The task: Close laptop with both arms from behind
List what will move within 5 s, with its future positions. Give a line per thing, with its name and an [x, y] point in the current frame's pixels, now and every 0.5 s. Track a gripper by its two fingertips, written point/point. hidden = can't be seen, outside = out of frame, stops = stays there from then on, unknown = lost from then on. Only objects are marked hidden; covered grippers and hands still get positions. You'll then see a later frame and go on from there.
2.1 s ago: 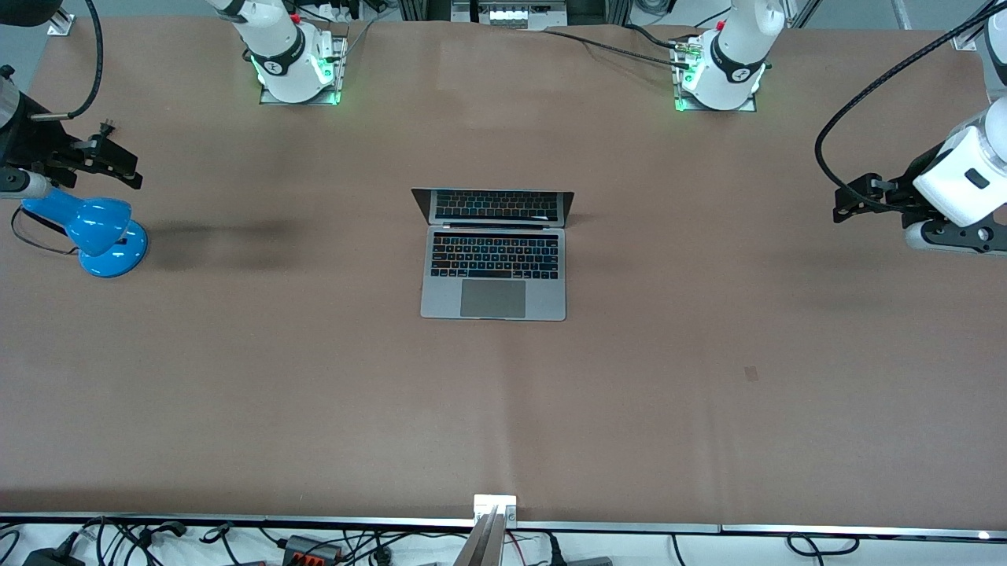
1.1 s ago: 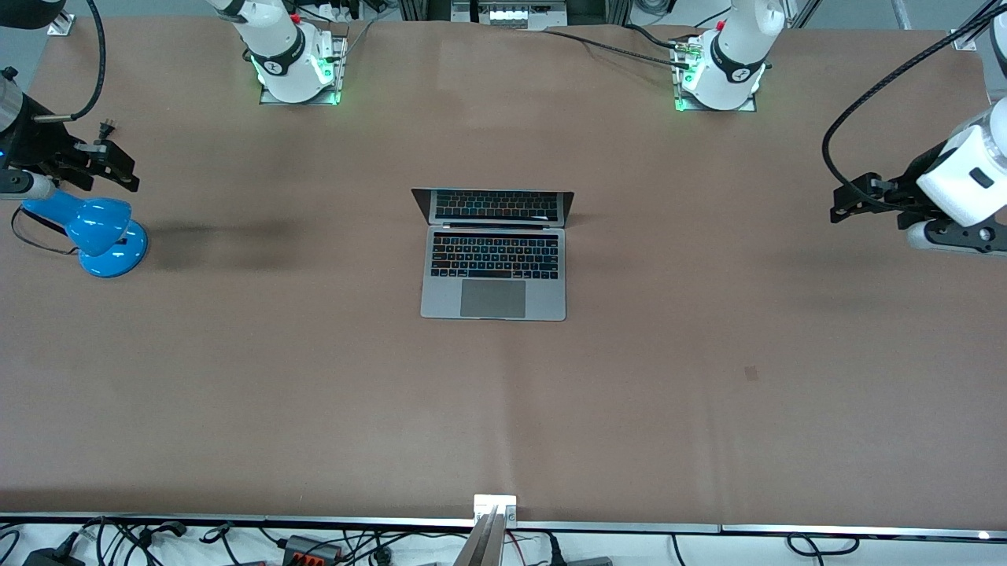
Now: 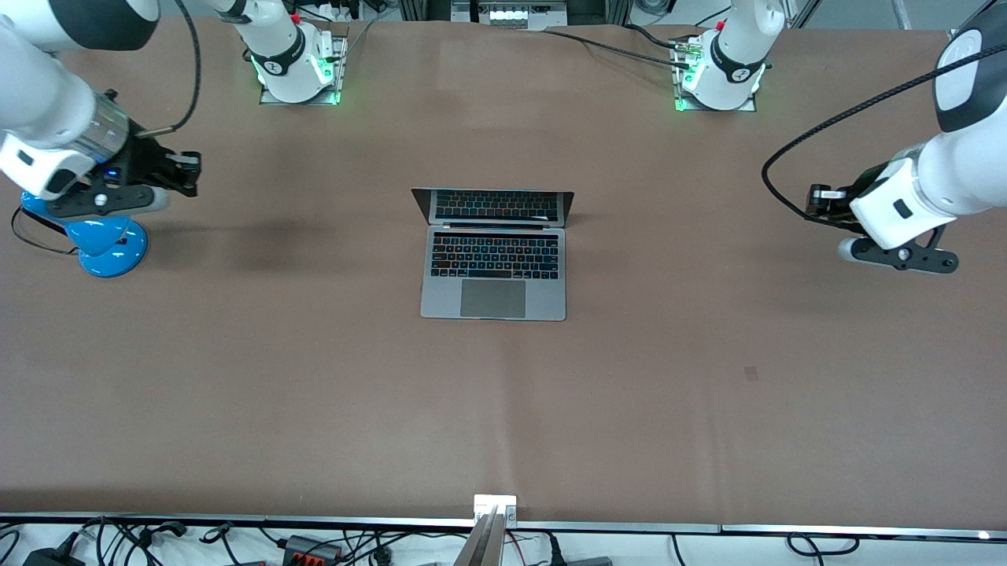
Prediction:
robot's left gripper: [805, 214]/[830, 218] [747, 187]/[748, 187] [674, 176]/[674, 176] [617, 162]/[618, 162] [574, 156]/[574, 156] [560, 173]/[560, 173] [553, 188]/[553, 189] [546, 204]/[547, 204] [544, 221]/[544, 221] [543, 239]/[544, 239] [542, 252]/[543, 252]
robot's right gripper: [192, 192]/[192, 191] [258, 186]/[259, 186] [347, 164]/[347, 164] [396, 156]/[397, 156] [418, 164]/[418, 164] [422, 175]/[422, 175] [422, 187]/[422, 187] [426, 201]/[427, 201] [425, 223]/[425, 223] [424, 234]/[424, 234] [425, 250]/[425, 250]

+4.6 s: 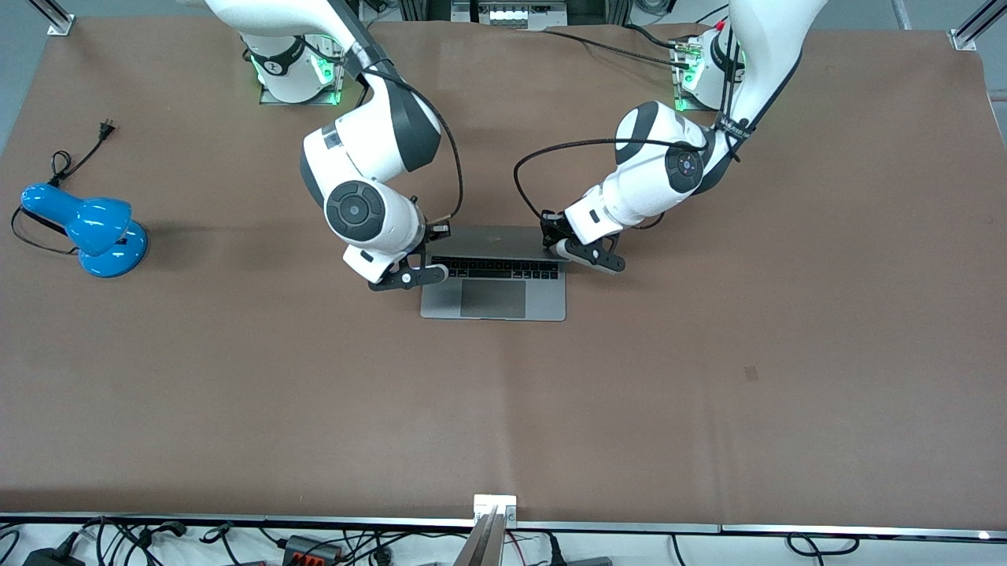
robot's left gripper: [543, 244]/[543, 244] [543, 253]/[543, 254] [544, 272]/[544, 272] [546, 281]/[547, 282] [549, 293]/[549, 293] [547, 299]/[548, 299] [546, 300]/[547, 300] [555, 294]/[556, 294] [598, 262]/[598, 263] [700, 237]/[701, 238] [763, 199]/[781, 206]
robot's right gripper: [423, 238]/[423, 238] [424, 255]/[425, 255] [431, 278]/[432, 278] [434, 293]/[435, 292] [439, 299]/[440, 298] [443, 300]/[444, 300] [447, 302]/[447, 302] [439, 304]/[457, 302] [400, 309]/[444, 306] [325, 307]/[377, 307] [227, 295]/[284, 300]

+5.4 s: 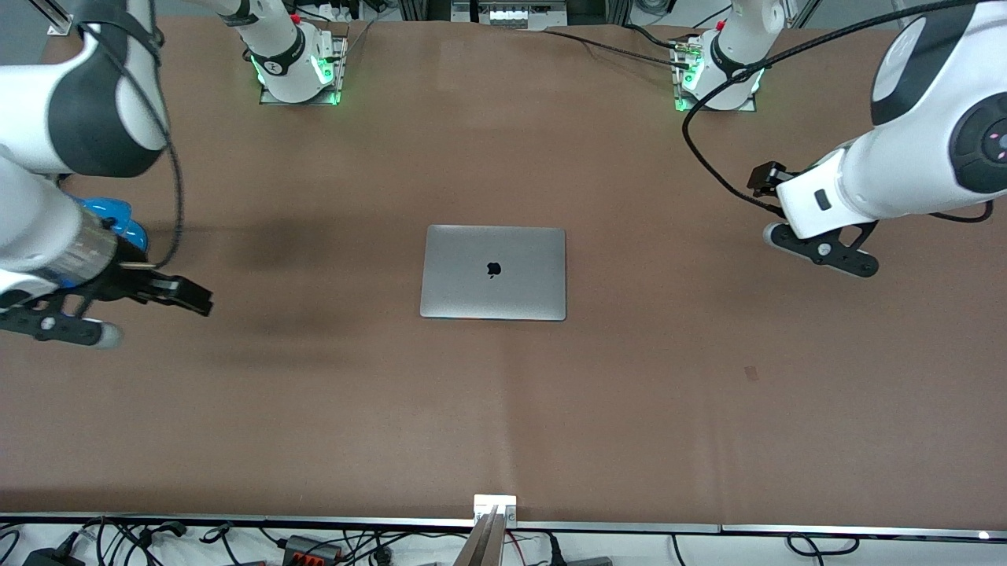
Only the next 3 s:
robot's left gripper: [758, 191]/[810, 210] [805, 224]/[868, 232] [809, 183]/[873, 188] [806, 177]/[869, 182] [816, 193]/[879, 196] stops
robot's right gripper: [150, 298]/[206, 309] [66, 292]/[122, 297] [55, 264]/[114, 267] [65, 229]/[124, 233] [75, 213]/[132, 215] [77, 200]/[135, 202] [77, 199]/[134, 201]

